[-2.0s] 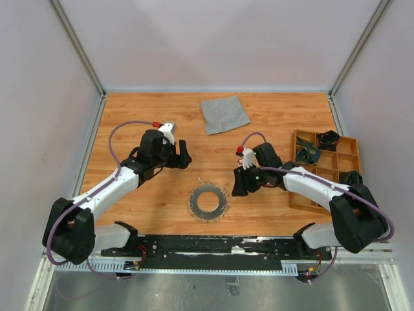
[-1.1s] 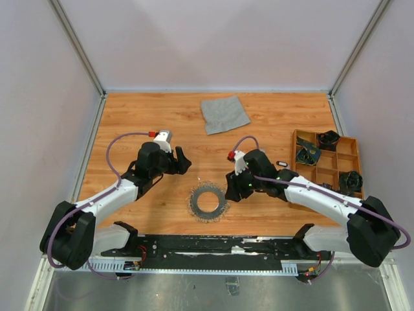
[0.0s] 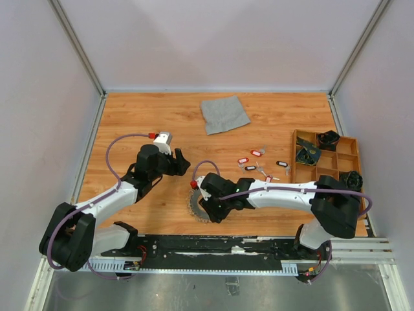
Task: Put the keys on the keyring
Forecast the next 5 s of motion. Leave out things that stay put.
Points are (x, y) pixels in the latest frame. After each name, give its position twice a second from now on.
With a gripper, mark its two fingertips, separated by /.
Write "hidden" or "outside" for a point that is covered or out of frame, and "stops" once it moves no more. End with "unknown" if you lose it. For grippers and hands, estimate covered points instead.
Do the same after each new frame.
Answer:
metal disc with keyrings: (207, 201) (207, 201) (205, 201) (205, 201) (205, 201) (204, 200) (205, 200) (213, 204) (225, 192) (222, 175) (209, 168)
robot's left gripper: (177, 161)/(189, 163) (177, 161)/(190, 163) (177, 161)/(190, 163) (177, 161)/(190, 163) (177, 161)/(190, 163) (177, 161)/(190, 163) (178, 158)/(190, 161) (186, 156)/(197, 162) (190, 137)/(199, 149) (193, 133)/(201, 148) (192, 132)/(199, 148)
robot's right gripper: (212, 220)/(215, 216) (210, 223)/(213, 219) (205, 225)/(208, 221) (203, 224)/(206, 220) (205, 222)/(207, 219) (207, 220)/(207, 220) (206, 216)/(207, 216) (214, 200)/(214, 200) (226, 178)/(226, 178) (221, 161)/(221, 161) (218, 153)/(218, 153)

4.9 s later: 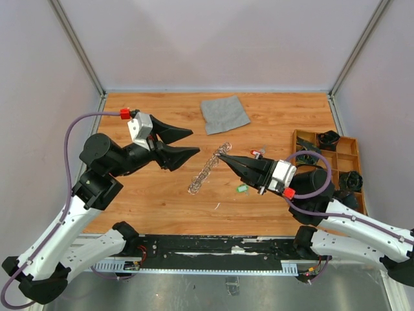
metal disc with keyrings: (210, 168) (204, 166) (200, 165) (199, 166) (198, 166) (200, 169) (202, 169) (202, 171) (202, 176) (201, 180) (199, 183)
robot's left gripper: (192, 132)/(199, 147) (191, 130)/(196, 146) (196, 136)/(199, 150) (198, 142)/(200, 151) (200, 149)/(200, 150) (199, 152)/(199, 152) (200, 154)/(200, 154) (202, 162)/(202, 162) (202, 168)/(202, 168) stops
robot's right gripper: (219, 154)/(219, 154) (210, 152)/(211, 152) (209, 151)/(209, 150) (205, 151)/(205, 151) (203, 152)/(203, 151) (201, 154)/(202, 152) (211, 165)/(213, 155) (215, 172)/(217, 162) (210, 171)/(210, 169) (206, 170)/(206, 167) (203, 169)/(204, 166)

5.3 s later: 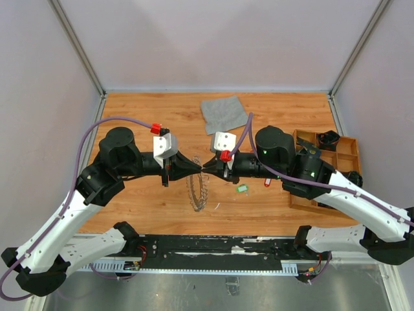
metal disc with keyrings: (197, 184) (199, 183) (203, 189) (207, 184) (205, 182) (202, 181) (199, 180) (199, 178) (197, 206) (198, 221) (198, 221)
robot's left gripper: (201, 170)/(201, 170) (200, 172)/(200, 172) (199, 169)/(199, 172) (195, 164)/(196, 172) (190, 158)/(192, 165) (194, 158)/(195, 164) (196, 159)/(197, 164) (198, 163)/(198, 163) (197, 163)/(197, 163) (200, 165)/(201, 167) (199, 170)/(201, 172)
robot's right gripper: (202, 170)/(202, 167) (201, 171)/(201, 171) (202, 173)/(202, 173) (204, 172)/(204, 172) (203, 166)/(204, 166) (201, 164)/(201, 164) (198, 165)/(198, 165) (196, 166)/(197, 166) (214, 165)/(215, 160) (224, 185)/(230, 178) (229, 209)/(236, 203)

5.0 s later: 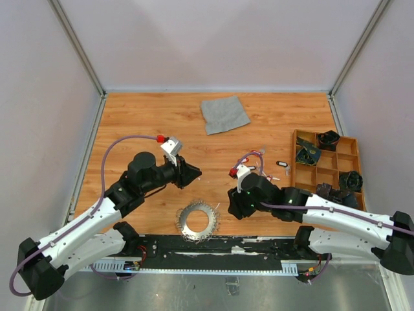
metal disc with keyrings: (198, 221) (198, 221) (198, 221) (198, 221) (198, 221) (197, 220) (196, 216) (196, 210) stops
robot's left gripper: (200, 170)/(201, 172) (195, 173)/(197, 174) (196, 173)/(198, 174) (191, 171)/(193, 171) (187, 172)/(189, 173) stops
robot's right gripper: (229, 210)/(236, 205) (227, 219)/(232, 216) (219, 222)/(224, 220) (215, 232)/(219, 230) (208, 240)/(212, 239) (206, 239)/(209, 239) (209, 230)/(210, 230) (209, 218)/(214, 218) (210, 225)/(214, 224) (208, 226)/(212, 225) (208, 222)/(211, 222)

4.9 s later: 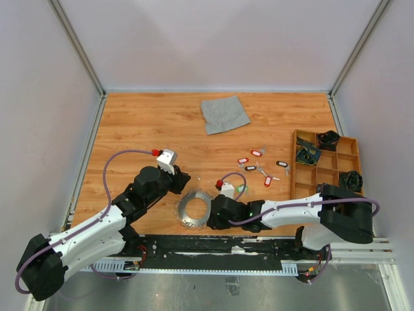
metal disc with keyrings: (196, 209) (196, 209) (195, 209) (193, 206) (192, 204) (198, 200) (203, 195) (206, 193) (203, 194) (200, 193) (197, 189)
robot's left gripper: (188, 175)/(190, 176) (188, 175)/(190, 176) (188, 175)/(190, 176) (188, 175)/(190, 176) (188, 175)/(190, 176) (191, 172)/(193, 173) (196, 161)/(199, 165) (198, 161)/(199, 166) (198, 169)/(198, 174) (197, 170)/(197, 176) (197, 171)/(197, 177)
robot's right gripper: (208, 223)/(211, 222) (208, 222)/(210, 221) (206, 222)/(210, 221) (206, 220)/(207, 220) (204, 218)/(204, 218) (206, 208)/(206, 207) (210, 192)/(210, 192) (214, 187)/(214, 187) (210, 185)/(210, 185) (204, 181)/(204, 181) (205, 178)/(205, 178)

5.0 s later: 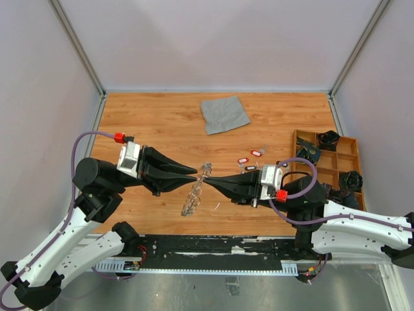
metal disc with keyrings: (197, 189) (198, 188) (197, 188) (200, 191) (200, 190) (204, 192) (206, 197) (205, 197) (203, 197) (198, 198) (198, 194)
robot's left gripper: (197, 171)/(197, 177) (199, 170)/(199, 176) (200, 173)/(200, 176) (200, 175)/(200, 175) (201, 176)/(201, 176) (205, 178)/(205, 178) (204, 186)/(204, 186) (204, 187)/(204, 187) (203, 188)/(203, 188) (196, 176)/(196, 188) (195, 174)/(195, 184)
robot's right gripper: (204, 178)/(204, 178) (202, 178)/(202, 177) (201, 178)/(201, 177) (198, 177)/(198, 177) (205, 180)/(207, 173) (212, 189)/(214, 180) (208, 191)/(210, 185) (205, 188)/(205, 184) (202, 187)/(202, 187) (197, 188)/(197, 187) (200, 187)/(200, 187)

